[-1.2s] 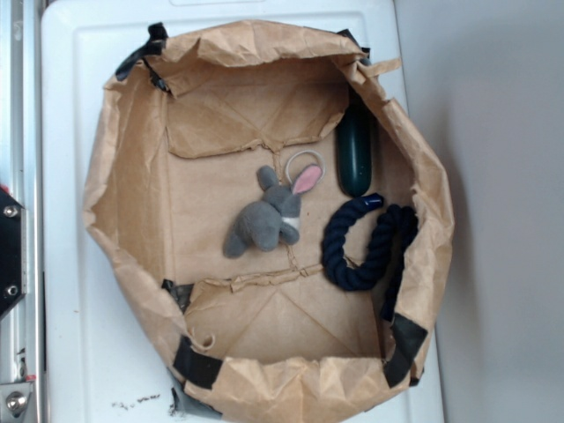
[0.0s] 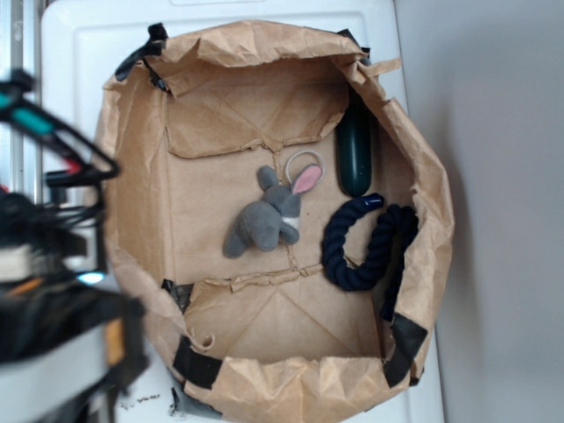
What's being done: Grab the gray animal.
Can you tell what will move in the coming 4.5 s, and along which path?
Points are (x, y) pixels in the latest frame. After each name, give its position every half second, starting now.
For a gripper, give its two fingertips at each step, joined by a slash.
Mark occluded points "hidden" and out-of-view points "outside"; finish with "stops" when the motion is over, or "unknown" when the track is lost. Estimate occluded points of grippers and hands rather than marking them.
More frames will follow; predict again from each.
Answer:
black robot gripper: (93, 278)/(93, 375) (134, 211)/(131, 308) (195, 198)/(191, 293) (231, 225)/(227, 317) (292, 222)/(288, 315) (346, 189)/(339, 284) (333, 141)/(326, 238) (276, 140)/(270, 234) (255, 165)/(250, 254) (255, 189)/(252, 263)

